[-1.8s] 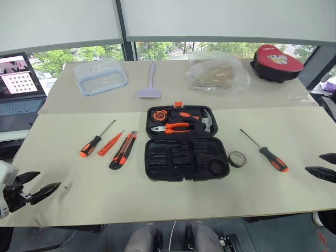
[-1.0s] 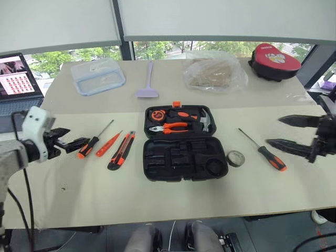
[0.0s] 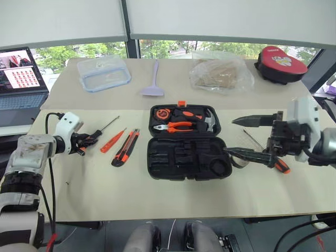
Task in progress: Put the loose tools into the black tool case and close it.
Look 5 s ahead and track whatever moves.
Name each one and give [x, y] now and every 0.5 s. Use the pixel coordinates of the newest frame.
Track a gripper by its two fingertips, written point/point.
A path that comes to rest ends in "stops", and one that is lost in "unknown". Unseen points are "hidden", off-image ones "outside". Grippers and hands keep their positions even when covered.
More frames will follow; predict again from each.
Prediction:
small black and orange screwdriver: [98, 133] [137, 137] [177, 141] [185, 141] stops
large black and orange screwdriver: [268, 152] [268, 152] [268, 152] [268, 152] [268, 152] [268, 152] [268, 152] [268, 152] [268, 152] [235, 144] [208, 143]
left gripper: [92, 136]/[98, 140] [130, 137]/[133, 143] [167, 139]/[167, 145] [176, 140]/[176, 146] [179, 139]/[179, 146] [180, 138]/[179, 144] [181, 136]/[180, 141] [165, 141]/[159, 165] [167, 145]/[162, 172] [164, 147]/[159, 173] [163, 147]/[158, 172]
right gripper: [232, 122]/[223, 149] [244, 129]/[232, 153] [256, 136]/[242, 157] [259, 138]/[243, 158] [260, 139]/[243, 160] [262, 142]/[245, 161] [265, 144]/[247, 162] [299, 160]/[279, 168] [287, 160]/[271, 166] [254, 147]/[247, 156] [228, 139]/[227, 151]

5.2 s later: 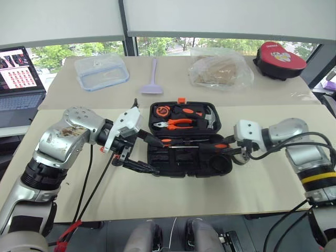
orange voltage tester pen: [111, 142] [111, 142] [111, 142] [111, 142] [111, 142] [111, 142] [121, 143] [146, 143] [170, 144] [181, 149] [179, 151]
left gripper: [164, 146]/[159, 172] [163, 143]/[160, 169] [163, 141]/[161, 166] [163, 138]/[161, 163] [130, 143]/[135, 163] [90, 140]/[105, 154] [113, 125]/[125, 137] [140, 131]/[147, 141] [167, 138]/[169, 146] [180, 145]/[180, 152] [177, 148]/[177, 153]
right gripper: [221, 140]/[220, 152] [211, 131]/[213, 152] [202, 131]/[202, 137] [195, 141]/[195, 144] [203, 135]/[201, 144] [213, 125]/[208, 146] [211, 129]/[204, 154] [218, 136]/[209, 159] [224, 142]/[214, 164] [226, 146]/[215, 168] [228, 145]/[215, 166]

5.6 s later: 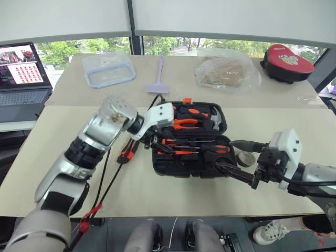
orange and black utility knife: [129, 146] [129, 146] [129, 146] [129, 146] [129, 146] [130, 146] [136, 146] [156, 153] [177, 160] [187, 166] [187, 166]
left gripper: [175, 151]/[174, 153] [176, 145]/[175, 152] [175, 148]/[174, 151] [152, 143]/[155, 150] [117, 137]/[127, 150] [120, 142]/[131, 154] [131, 148]/[136, 155] [148, 154]/[152, 161] [166, 160]/[169, 168] [178, 158]/[178, 169] [181, 153]/[180, 164]
right gripper: [229, 143]/[215, 164] [228, 144]/[215, 164] [227, 145]/[213, 165] [225, 142]/[213, 163] [221, 140]/[212, 163] [215, 144]/[207, 169] [213, 149]/[204, 172] [216, 152]/[206, 174] [219, 155]/[208, 177] stops

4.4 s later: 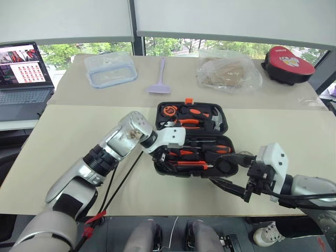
left gripper: [176, 164]/[177, 172] [182, 151]/[180, 165] [180, 161]/[178, 164] [181, 162]/[180, 164] [183, 162]/[182, 165] [185, 166]/[184, 169] [187, 169]/[186, 172] [184, 162]/[183, 169] [177, 139]/[176, 158] [173, 140]/[169, 167] [171, 146]/[167, 174]
right gripper: [220, 156]/[209, 178] [221, 156]/[209, 178] [221, 155]/[209, 177] [223, 159]/[211, 180] [223, 160]/[211, 181] [222, 160]/[211, 181] [222, 160]/[211, 181] [233, 160]/[221, 181] [261, 159]/[248, 179] [258, 155]/[251, 177] [247, 163]/[245, 175]

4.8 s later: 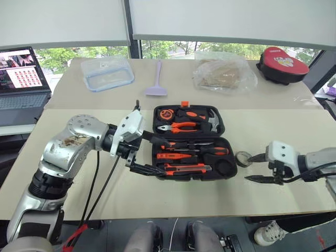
black tool case: [192, 143] [192, 143] [192, 143] [192, 143] [192, 143] [196, 149] [187, 169] [188, 169] [189, 169] [189, 156] [189, 140]
small black and orange screwdriver: [186, 145] [186, 145] [186, 145] [186, 145] [186, 145] [190, 151] [180, 169] [181, 169] [182, 169] [182, 160] [182, 148]
large black and orange screwdriver: [202, 151] [202, 151] [202, 151] [202, 151] [202, 151] [206, 155] [197, 176] [198, 176] [200, 176] [199, 166] [199, 153]
orange voltage tester pen: [176, 156] [176, 156] [176, 156] [176, 156] [176, 156] [182, 165] [169, 183] [170, 183] [171, 184] [171, 173] [172, 160]
orange and black utility knife: [185, 169] [185, 169] [185, 169] [185, 169] [185, 169] [193, 178] [178, 200] [179, 200] [180, 201] [181, 189] [181, 174]
roll of black tape: [245, 159] [247, 163] [233, 164] [225, 166] [224, 167] [233, 169] [223, 196] [224, 197] [225, 198] [224, 186] [222, 171]
left gripper: [171, 145]/[167, 173] [172, 146]/[168, 175] [175, 145]/[171, 174] [175, 143]/[171, 170] [161, 139]/[160, 151] [157, 151]/[156, 153] [148, 161]/[147, 163] [152, 148]/[151, 150] [157, 134]/[156, 137] [154, 125]/[153, 127] [151, 113]/[151, 116]
right gripper: [247, 160]/[244, 177] [248, 166]/[247, 171] [234, 168]/[233, 173] [234, 155]/[230, 169] [241, 140]/[240, 149] [235, 145]/[235, 147] [230, 169]/[230, 171] [225, 151]/[226, 154] [220, 134]/[221, 137] [219, 125]/[219, 127] [223, 112]/[223, 114]

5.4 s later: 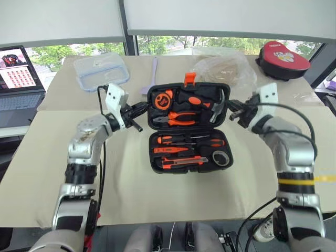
black tool case: [190, 128] [193, 142] [196, 153] [196, 152] [196, 152] [194, 152] [195, 154] stops
left gripper: [149, 104]/[149, 107] [126, 123]/[132, 131] [124, 125]/[132, 137] [167, 121]/[172, 129] [206, 126]/[206, 132] [210, 151]/[209, 154] [204, 152]/[203, 155] [205, 151]/[204, 154] stops
right gripper: [226, 101]/[226, 104] [232, 148]/[229, 155] [228, 188]/[226, 194] [223, 182]/[223, 184] [223, 173]/[223, 176] [219, 168]/[219, 170] [211, 170]/[211, 172] [210, 171]/[210, 173] [211, 170]/[211, 172] [211, 175]/[211, 177] [213, 181]/[213, 183]

